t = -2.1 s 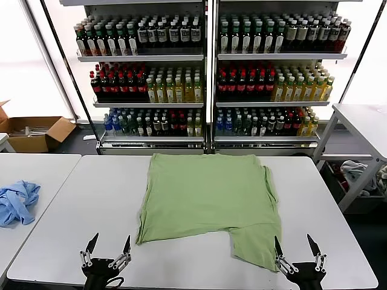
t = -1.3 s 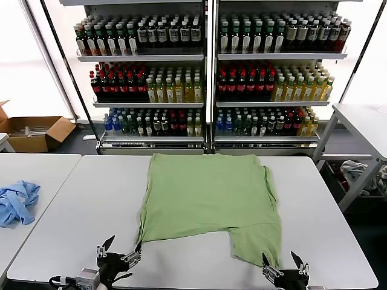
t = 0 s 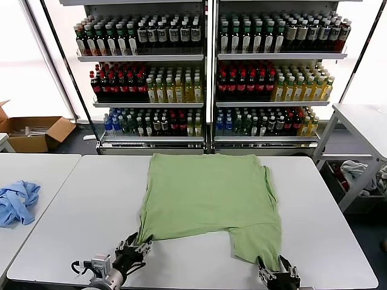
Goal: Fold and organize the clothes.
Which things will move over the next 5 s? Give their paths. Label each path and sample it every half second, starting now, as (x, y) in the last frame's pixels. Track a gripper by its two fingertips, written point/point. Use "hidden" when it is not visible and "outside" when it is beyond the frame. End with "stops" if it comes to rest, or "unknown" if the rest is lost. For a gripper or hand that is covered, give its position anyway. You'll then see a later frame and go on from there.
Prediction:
green polo shirt: (212, 200) (212, 199) (211, 199) (210, 191) (209, 184) (209, 182) stops
robot's left gripper: (139, 235)/(153, 236) (147, 237)/(149, 237) (143, 231)/(144, 231) (141, 212)/(143, 212) (149, 191)/(151, 191) (150, 178)/(151, 178) (149, 177)/(150, 178) (146, 174)/(153, 175) (139, 174)/(159, 178) (137, 192)/(159, 195) (134, 197)/(155, 199)
robot's right gripper: (277, 259)/(260, 260) (270, 259)/(267, 259) (277, 241)/(275, 241) (286, 208)/(284, 208) (277, 187)/(275, 187) (268, 177)/(266, 178) (262, 175)/(261, 175) (263, 167)/(251, 171) (268, 167)/(246, 173) (277, 195)/(255, 198) (283, 203)/(261, 204)

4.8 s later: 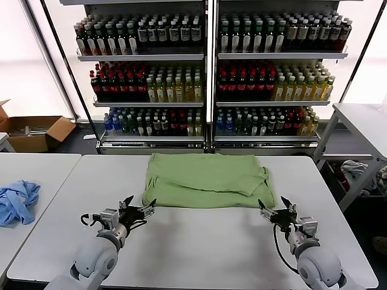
green polo shirt: (208, 181) (208, 181) (208, 181) (208, 181) (208, 182) (209, 182) (205, 206) (201, 226) (200, 235) stops
robot's left gripper: (135, 196)/(156, 199) (135, 198)/(154, 200) (137, 199)/(154, 200) (143, 201)/(153, 201) (149, 200)/(150, 201) (140, 201)/(142, 201) (127, 228)/(128, 229) (114, 254)/(116, 254) (104, 261)/(115, 262) (93, 229)/(124, 231) (122, 194)/(148, 198)
robot's right gripper: (282, 202)/(260, 204) (281, 203)/(261, 205) (275, 202)/(260, 203) (270, 203)/(262, 204) (271, 202)/(269, 202) (277, 203)/(275, 204) (274, 237)/(273, 238) (281, 265)/(278, 266) (293, 268)/(277, 273) (301, 221)/(272, 227) (272, 178)/(249, 183)

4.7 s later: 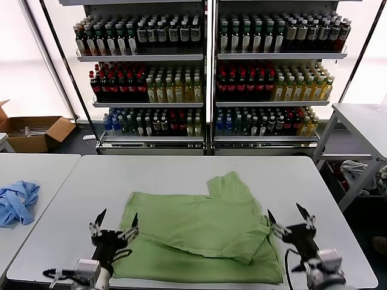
green polo shirt: (200, 235) (200, 235) (200, 235) (200, 235) (200, 235) (200, 235) (199, 235) (199, 234) (198, 238) (197, 247) (197, 253)
robot's left gripper: (106, 211)/(136, 215) (127, 189)/(152, 194) (135, 187)/(157, 192) (128, 189)/(149, 192) (125, 193)/(146, 194) (131, 196)/(144, 197) (139, 197)/(140, 198) (136, 187)/(137, 187) (130, 190)/(132, 191) (127, 210)/(129, 210) (128, 223)/(129, 223)
robot's right gripper: (292, 199)/(265, 204) (258, 172)/(237, 177) (247, 168)/(228, 173) (244, 171)/(226, 175) (243, 174)/(224, 179) (238, 180)/(227, 184) (234, 184)/(232, 185) (238, 173)/(237, 174) (241, 181)/(240, 182) (247, 207)/(245, 208) (255, 226)/(253, 227)

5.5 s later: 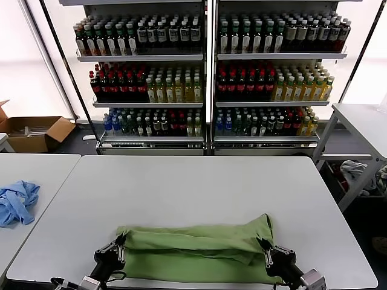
green polo shirt: (197, 254) (198, 254) (199, 254) (199, 254) (200, 254) (201, 254) (202, 254) (195, 251) (156, 239) (119, 233) (135, 234)
robot's left gripper: (127, 230)/(128, 231) (124, 232)/(129, 234) (107, 219)/(128, 227) (106, 231)/(133, 238) (113, 241)/(139, 243) (116, 240)/(139, 239) (126, 241)/(137, 241) (130, 232)/(132, 232) (92, 212)/(94, 211) (47, 203)/(49, 203) (92, 201)/(94, 200)
robot's right gripper: (259, 240)/(258, 241) (270, 243)/(267, 244) (311, 228)/(289, 228) (325, 217)/(295, 216) (326, 217)/(298, 218) (328, 217)/(301, 217) (329, 216)/(301, 216) (327, 213)/(299, 213) (326, 211)/(299, 212) stops

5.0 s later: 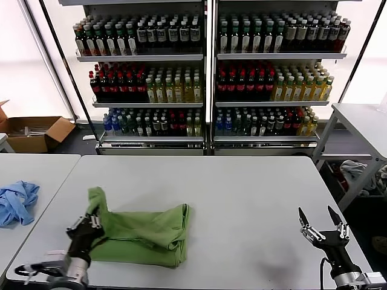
green polo shirt: (135, 234) (145, 236) (149, 236) (153, 236) (156, 236) (156, 236) (156, 236) (157, 236) (154, 235) (135, 228) (81, 210)
robot's left gripper: (92, 201)/(94, 200) (143, 213)/(145, 213) (170, 217)/(172, 217) (182, 220)/(189, 222) (192, 225)/(214, 235) (143, 211)/(169, 216) (108, 222)/(134, 222) (113, 230)/(135, 228) (128, 232)/(135, 232) (114, 219)/(117, 219) (53, 184)/(57, 184)
robot's right gripper: (325, 209)/(298, 210) (323, 208)/(295, 210) (321, 208)/(293, 209) (319, 208)/(292, 209) (317, 206)/(290, 207) (319, 205)/(291, 206) (318, 205)/(290, 207) (319, 205)/(291, 207) (319, 206)/(291, 207) (317, 203)/(289, 205) (314, 200)/(287, 201)

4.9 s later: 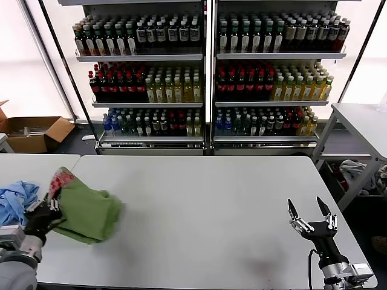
green polo shirt: (81, 209) (82, 216) (118, 223) (139, 228) (140, 228) (140, 228) (140, 228) (145, 227) (155, 224) (164, 222) (185, 220)
robot's left gripper: (63, 191)/(66, 191) (86, 194)/(89, 195) (152, 217)/(156, 217) (173, 205)/(190, 211) (150, 183)/(178, 192) (126, 177)/(155, 183) (121, 177)/(150, 183) (120, 178)/(149, 184) (119, 178)/(148, 184) (119, 179)/(147, 184) (120, 182)/(149, 187)
robot's right gripper: (315, 200)/(287, 202) (316, 199)/(288, 201) (314, 201)/(287, 202) (311, 200)/(284, 202) (268, 199)/(244, 201) (209, 218)/(186, 223) (192, 224)/(169, 231) (179, 229)/(165, 233) (172, 228)/(170, 228) (194, 219)/(192, 220) (225, 212)/(221, 212)

